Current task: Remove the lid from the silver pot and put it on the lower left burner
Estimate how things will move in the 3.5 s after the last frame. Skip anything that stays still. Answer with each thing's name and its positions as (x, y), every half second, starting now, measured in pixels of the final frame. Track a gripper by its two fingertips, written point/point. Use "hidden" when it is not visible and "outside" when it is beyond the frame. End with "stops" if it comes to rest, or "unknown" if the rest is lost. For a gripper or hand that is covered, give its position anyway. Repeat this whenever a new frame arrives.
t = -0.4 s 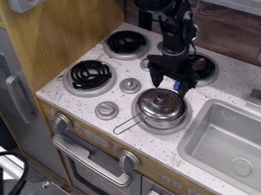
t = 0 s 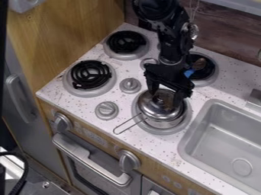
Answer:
silver pot lid: (160, 104) (157, 93) (154, 82) (141, 66) (108, 69) (93, 75) (96, 73) (98, 73)
black robot gripper: (152, 95)/(176, 107) (151, 86)/(169, 95) (149, 78)/(162, 83) (137, 64)/(146, 66) (103, 67)/(112, 68) (89, 73)/(98, 73) (91, 72)/(101, 72) (92, 72)/(110, 72)

